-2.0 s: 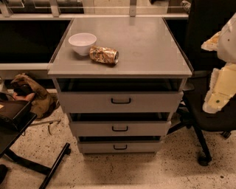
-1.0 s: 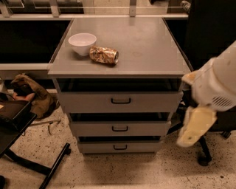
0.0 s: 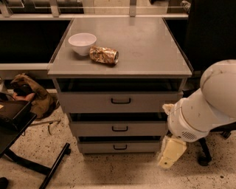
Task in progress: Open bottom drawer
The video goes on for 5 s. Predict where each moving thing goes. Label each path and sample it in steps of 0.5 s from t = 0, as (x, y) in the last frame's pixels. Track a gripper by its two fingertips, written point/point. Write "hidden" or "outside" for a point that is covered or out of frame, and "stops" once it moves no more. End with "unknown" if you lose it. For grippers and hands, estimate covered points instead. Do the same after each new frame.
robot gripper with yellow fingers: (163, 107)/(163, 166) (153, 117)/(148, 172) (146, 128)/(136, 176) (144, 131)/(130, 176) (143, 141)/(127, 180) (142, 154)/(125, 187) (140, 165)/(125, 188) (140, 164)/(123, 188) (137, 159)/(119, 188) (134, 149)/(114, 176) (131, 147)/(111, 170)

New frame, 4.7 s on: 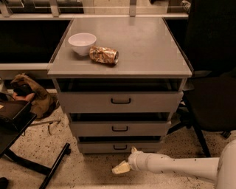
robot gripper with yellow fingers: (133, 147)/(113, 171) (130, 147)/(110, 170) (128, 144)/(108, 166) (125, 141)/(106, 161) (123, 137)/(105, 154) (123, 137)/(105, 153) (123, 138)/(105, 154) (123, 139)/(105, 155) (124, 140)/(106, 157) (124, 142)/(106, 160) (124, 142)/(106, 161)

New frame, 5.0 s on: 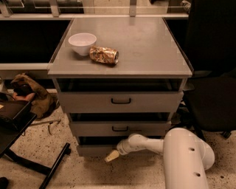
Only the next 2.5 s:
gray drawer with black handle: (120, 148) (120, 151) (120, 153) (120, 155) (120, 160) (120, 161)
robot gripper with yellow fingers: (124, 142)/(106, 161) (125, 151)/(109, 168) (125, 154)/(109, 171) (126, 159)/(110, 176) (129, 167)/(112, 184) (129, 169)/(113, 186)

